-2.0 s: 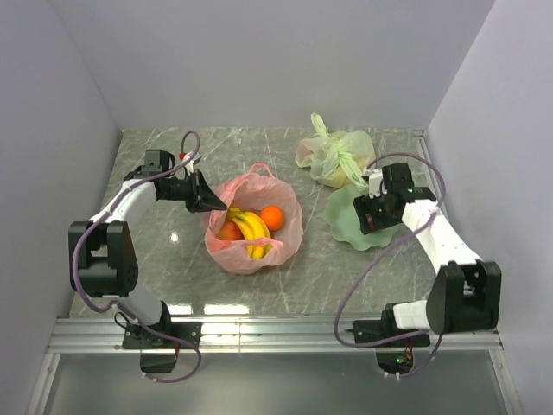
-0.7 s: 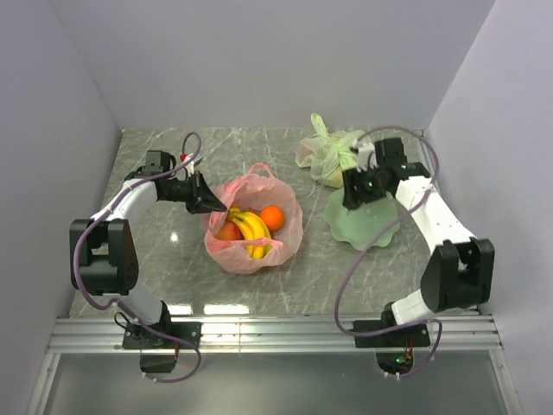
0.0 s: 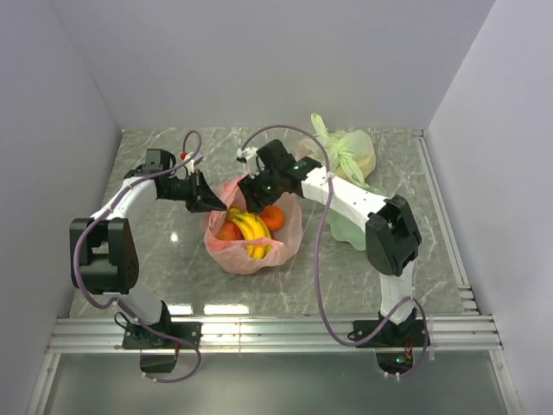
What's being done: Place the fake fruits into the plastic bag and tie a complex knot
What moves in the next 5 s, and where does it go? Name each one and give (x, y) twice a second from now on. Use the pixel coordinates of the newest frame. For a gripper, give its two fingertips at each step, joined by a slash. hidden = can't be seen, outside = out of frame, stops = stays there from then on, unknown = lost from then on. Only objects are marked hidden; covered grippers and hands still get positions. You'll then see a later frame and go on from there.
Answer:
pink plastic bag: (253, 222) (253, 222) (253, 222) (248, 225) (240, 229) (243, 231) (244, 231) (244, 231) (245, 230) (250, 229) (252, 230)
yellow banana bunch: (251, 230) (251, 231) (251, 230) (245, 233) (234, 239) (236, 239) (236, 239) (237, 239) (237, 240) hidden hidden
fake orange: (271, 218) (272, 220) (276, 224) (265, 241) (244, 268) (247, 269) (247, 269) (247, 269) (247, 269) hidden hidden
red-orange peach: (229, 233) (228, 233) (228, 232) (231, 227) (236, 218) (237, 219) hidden hidden hidden hidden hidden
dark purple plum: hidden hidden (261, 211) (258, 227) (254, 253) (257, 256) (257, 256) (257, 256) (257, 256) hidden hidden
robot's left gripper: (227, 208)/(227, 208) (227, 208)/(228, 207) (226, 208)/(227, 207) (226, 192)/(227, 191) (238, 172)/(247, 170) (198, 170)/(214, 181) (203, 242)/(212, 263) (218, 244)/(226, 265) (228, 229)/(228, 229) (198, 174)/(198, 174) (181, 185)/(181, 185)
robot's right gripper: (249, 211)/(261, 199) (247, 212)/(267, 195) (275, 179)/(296, 165) (276, 224)/(276, 224) (256, 235)/(269, 225) (301, 220)/(313, 215) (295, 229)/(304, 229) (293, 231)/(294, 231) (303, 208)/(303, 208) (342, 154)/(342, 154) (317, 156)/(317, 156)

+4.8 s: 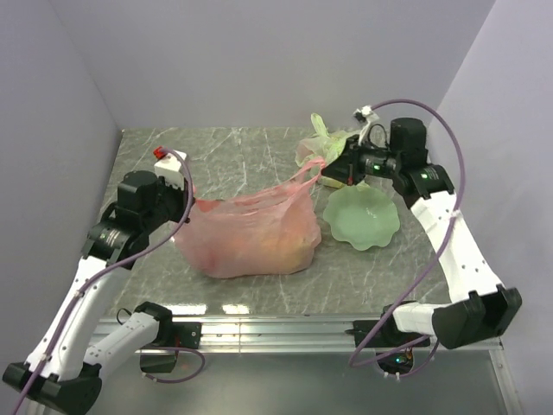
pink plastic bag: (251, 231) (254, 228) (258, 225) (258, 225) (259, 225) (259, 224) (258, 223) (259, 223) (261, 228) (262, 230) (263, 232)
robot's left gripper: (194, 198)/(194, 198) (183, 170)/(211, 180) (262, 154)/(271, 185) (303, 162)/(305, 194) (315, 181)/(315, 181) (313, 180)/(313, 180) (313, 177)/(313, 177) (310, 172)/(310, 172) (306, 181)/(306, 181) (299, 176)/(303, 179) (265, 187)/(269, 210)
robot's right gripper: (322, 171)/(322, 171) (311, 162)/(311, 162) (307, 169)/(307, 169) (306, 179)/(306, 179) (304, 185)/(306, 179) (319, 203)/(335, 182) (290, 207)/(300, 181) (282, 194)/(293, 176) (279, 206)/(286, 202) (281, 218)/(281, 218) (281, 223)/(281, 223)

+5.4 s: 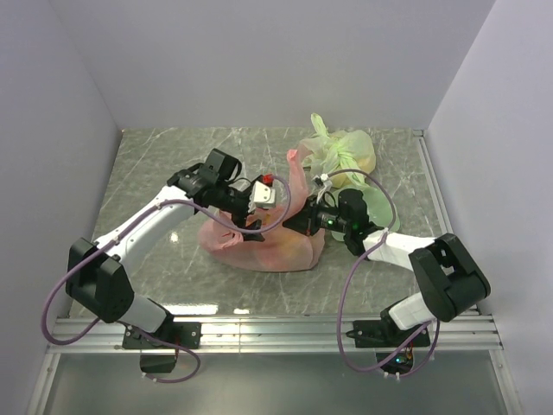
robot's left gripper: (268, 209)/(264, 239) (261, 216)/(259, 234) (262, 240)/(262, 240) (258, 231)/(260, 233) (220, 169)/(228, 193) (221, 228)/(215, 265) (247, 227)/(235, 260) (246, 240)/(229, 270) (249, 240)/(233, 270) (243, 254)/(243, 254) (243, 218)/(243, 218)
robot's right gripper: (283, 223)/(283, 223) (284, 222)/(284, 222) (285, 222)/(285, 222) (283, 228)/(283, 228) (285, 229)/(285, 229) (285, 226)/(285, 226) (286, 228)/(286, 228) (286, 227)/(286, 227) (286, 227)/(286, 227) (286, 223)/(292, 222) (291, 198)/(303, 180)

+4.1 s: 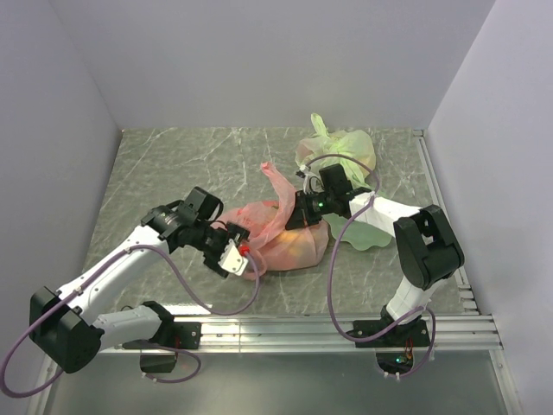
robot's left gripper: (249, 242)/(236, 266) (242, 249)/(242, 249) (243, 211)/(243, 211) (245, 208)/(245, 208) (239, 200)/(239, 200) (224, 205)/(239, 210) (230, 214)/(246, 220) (234, 214)/(249, 219) (239, 217)/(239, 217) (238, 221)/(238, 221) (241, 222)/(241, 222)
robot's right gripper: (286, 227)/(286, 227) (293, 210)/(304, 205) (278, 214)/(289, 193) (241, 236)/(248, 213) (241, 231)/(241, 231) (242, 230)/(242, 230) (241, 231)/(241, 231) (240, 233)/(240, 233) (243, 237)/(244, 235) (280, 194)/(286, 189) (256, 214)/(261, 211)

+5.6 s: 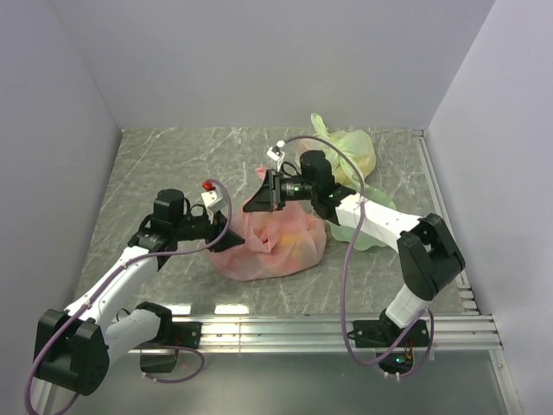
robot's left gripper: (241, 232)/(245, 241) (243, 223)/(251, 236) (247, 238)/(247, 238) (246, 233)/(246, 233) (247, 234)/(247, 234) (252, 230)/(252, 230) (260, 238)/(260, 238) (263, 240)/(263, 240) (265, 238)/(265, 243) (233, 202)/(238, 217) (230, 192)/(237, 203)
robot's right gripper: (244, 208)/(244, 208) (242, 216)/(242, 216) (249, 215)/(251, 211) (277, 204)/(293, 194) (284, 215)/(299, 206) (280, 220)/(280, 220) (273, 238)/(274, 236) (270, 245)/(270, 231) (265, 232)/(265, 232) (266, 233)/(266, 233) (267, 237)/(267, 237)

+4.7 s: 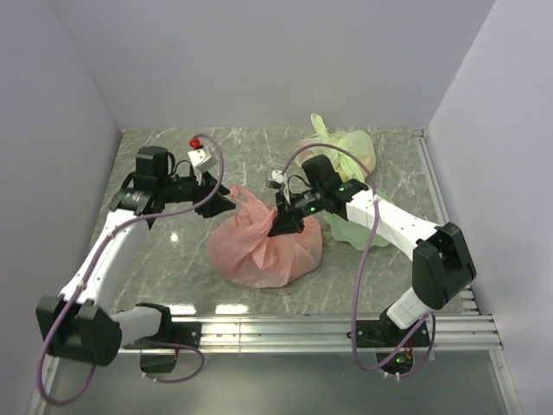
robot's left gripper: (229, 192)/(236, 205) (233, 190)/(240, 203) (238, 201)/(238, 201) (258, 242)/(258, 242) (261, 242)/(261, 242) (250, 225)/(250, 225) (256, 232)/(256, 232) (253, 216)/(253, 216) (267, 234)/(267, 234) (270, 243)/(270, 243) (270, 245)/(270, 245)
robot's right gripper: (267, 235)/(267, 235) (268, 238)/(268, 238) (266, 234)/(266, 234) (263, 219)/(263, 219) (267, 229)/(267, 229) (257, 224)/(257, 224) (252, 228)/(252, 228) (247, 231)/(247, 231) (242, 230)/(242, 230) (260, 243)/(269, 235) (288, 239)/(291, 238)

